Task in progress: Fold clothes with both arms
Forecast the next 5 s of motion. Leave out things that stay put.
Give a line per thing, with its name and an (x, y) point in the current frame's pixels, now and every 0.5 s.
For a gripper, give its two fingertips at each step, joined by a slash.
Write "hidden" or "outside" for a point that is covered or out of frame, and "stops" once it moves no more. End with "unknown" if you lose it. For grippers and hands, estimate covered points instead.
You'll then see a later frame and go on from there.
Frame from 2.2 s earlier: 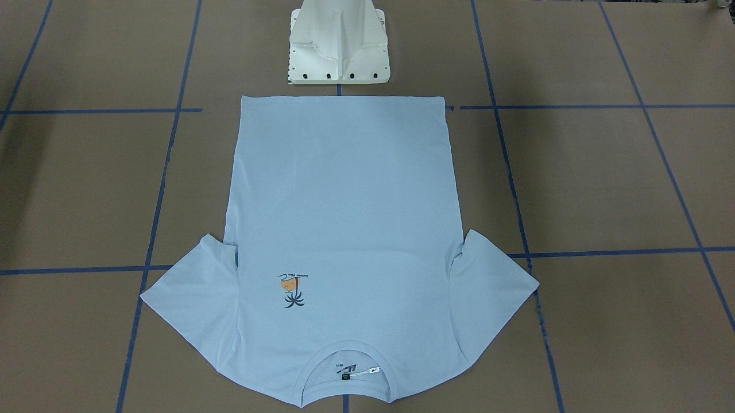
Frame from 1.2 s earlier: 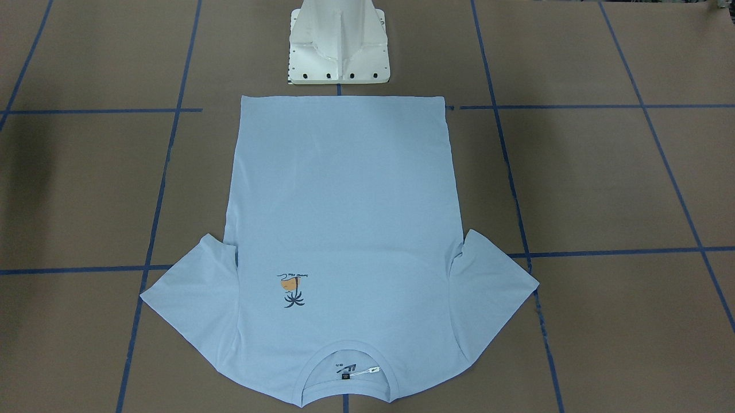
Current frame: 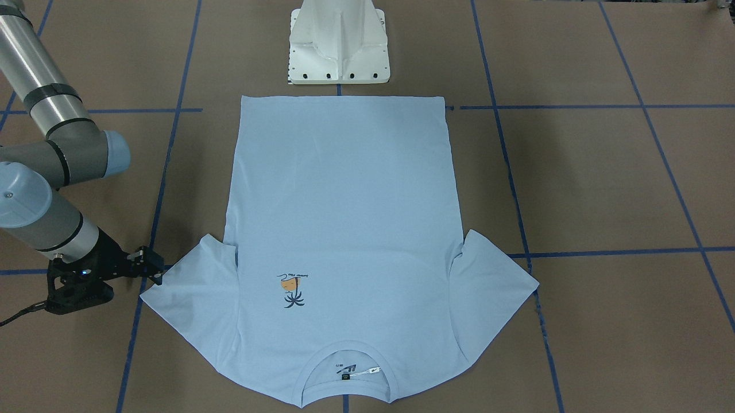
robot's left gripper: outside outside outside outside outside outside outside outside outside outside/(711, 210) (609, 242)/(571, 246)
robot's right gripper: (158, 281)/(113, 293) (167, 286)/(123, 298) (168, 288)/(130, 298) (169, 292)/(136, 300) (162, 296)/(148, 299) (158, 296)/(158, 296) (197, 283)/(196, 283) (294, 294)/(293, 294) (320, 310)/(293, 314) (331, 292)/(284, 296) (285, 260)/(236, 260)

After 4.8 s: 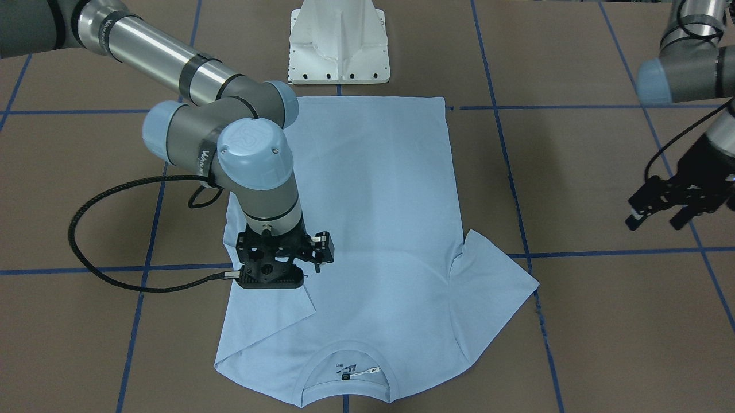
robot's left gripper: (676, 227)/(633, 226) (568, 265)/(531, 273) (557, 285)/(521, 294) (542, 281)/(507, 289) (543, 281)/(510, 288) (543, 283)/(514, 290) (535, 286)/(518, 289) (520, 282)/(519, 282) (467, 293)/(466, 293) (405, 316)/(403, 317) (414, 311)/(382, 318)
robot's right gripper: (318, 270)/(270, 271) (249, 252)/(197, 253) (227, 246)/(174, 247) (226, 247)/(173, 248) (227, 247)/(174, 248) (228, 247)/(174, 248) (228, 247)/(174, 248) (227, 247)/(174, 248) (226, 247)/(173, 248) (223, 249)/(171, 251) (221, 253)/(170, 255)

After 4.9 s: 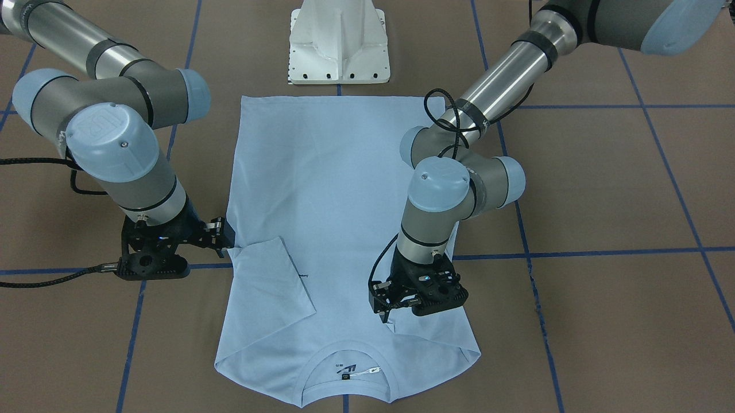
robot's left gripper: (413, 312)/(386, 319) (434, 275)/(394, 280) (487, 217)/(446, 215) (518, 172)/(477, 167) (516, 168)/(475, 161) stops
robot's right gripper: (221, 253)/(170, 255) (231, 242)/(182, 242) (245, 189)/(203, 187) (261, 133)/(225, 129) (268, 114)/(233, 112) (266, 111)/(234, 107) (250, 107)/(236, 105) (243, 105)/(239, 104) (255, 104)/(231, 101) (253, 105)/(233, 102) (244, 104)/(243, 104)

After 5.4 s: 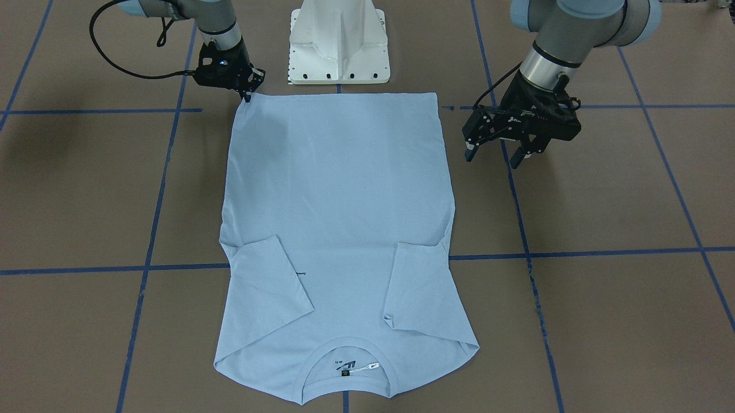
light blue T-shirt: (342, 247) (342, 247) (342, 247) (342, 247) (342, 247) (343, 246) (343, 244) (343, 244) (341, 225) (335, 192) (334, 198)
robot's left gripper: (510, 167)/(468, 160) (468, 137)/(433, 137) (440, 105)/(411, 112) (444, 97)/(415, 105) (447, 97)/(420, 106) (444, 98)/(422, 105) (435, 101)/(429, 103) (431, 97)/(430, 98) (429, 75)/(428, 76) (420, 45)/(419, 45) (417, 46)/(416, 46)
robot's right gripper: (247, 101)/(246, 101) (249, 100)/(248, 100) (247, 102)/(246, 102) (246, 104)/(245, 104) (246, 104)/(245, 104) (245, 105)/(245, 105) (245, 105)/(244, 105) (244, 103)/(243, 103) (238, 82)/(237, 82) (222, 41)/(221, 41) (225, 51)/(224, 51)

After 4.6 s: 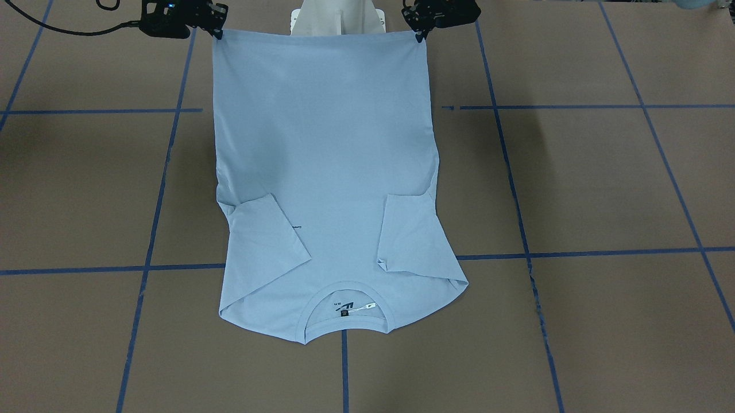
light blue T-shirt: (333, 184) (334, 203) (336, 223) (338, 242) (338, 245) (338, 249) (338, 252) stops
robot's left gripper: (420, 42)/(419, 42) (420, 55)/(419, 55) (440, 112)/(439, 113) (469, 166)/(468, 166) (473, 234)/(472, 234) (470, 267)/(469, 268) (469, 278)/(468, 278) (473, 281)/(471, 282) (471, 281)/(470, 282) (470, 282)/(469, 282) (480, 277)/(453, 286)
robot's right gripper: (220, 37)/(219, 37) (226, 65)/(225, 65) (211, 135)/(211, 135) (214, 197)/(213, 197) (224, 268)/(223, 268) (227, 299)/(226, 299) (229, 310)/(228, 309) (223, 316)/(222, 316) (223, 317)/(222, 317) (231, 312)/(229, 311) (241, 315)/(210, 306)

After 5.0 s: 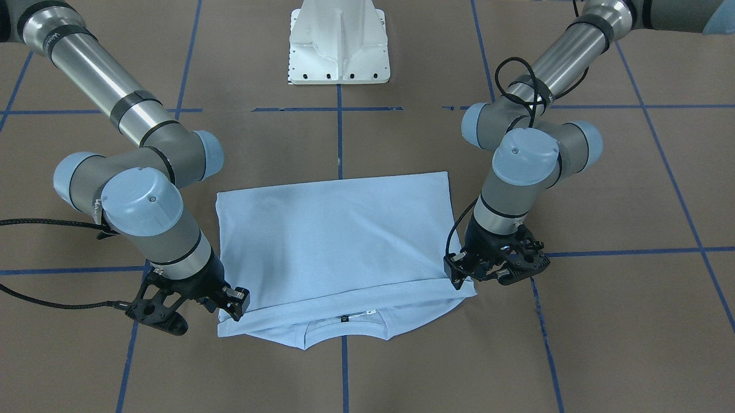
light blue T-shirt: (339, 257) (339, 257) (339, 257) (339, 257) (339, 257) (329, 246) (304, 216) (279, 186) (269, 173) stops
robot's left gripper: (481, 276)/(453, 287) (484, 271)/(446, 283) (484, 269)/(446, 281) (484, 269)/(446, 281) (483, 268)/(445, 281) (482, 267)/(444, 279) (482, 267)/(444, 279) (480, 265)/(441, 276) (472, 252)/(434, 261) (427, 180)/(397, 192) (400, 139)/(376, 155)
robot's right gripper: (242, 314)/(208, 305) (235, 257)/(195, 251) (243, 223)/(206, 220) (246, 216)/(213, 213) (243, 210)/(214, 208) (223, 200)/(221, 199) (210, 169)/(209, 169) (205, 100)/(205, 100) (224, 66)/(207, 67) (233, 94)/(199, 97) (235, 117)/(199, 119)

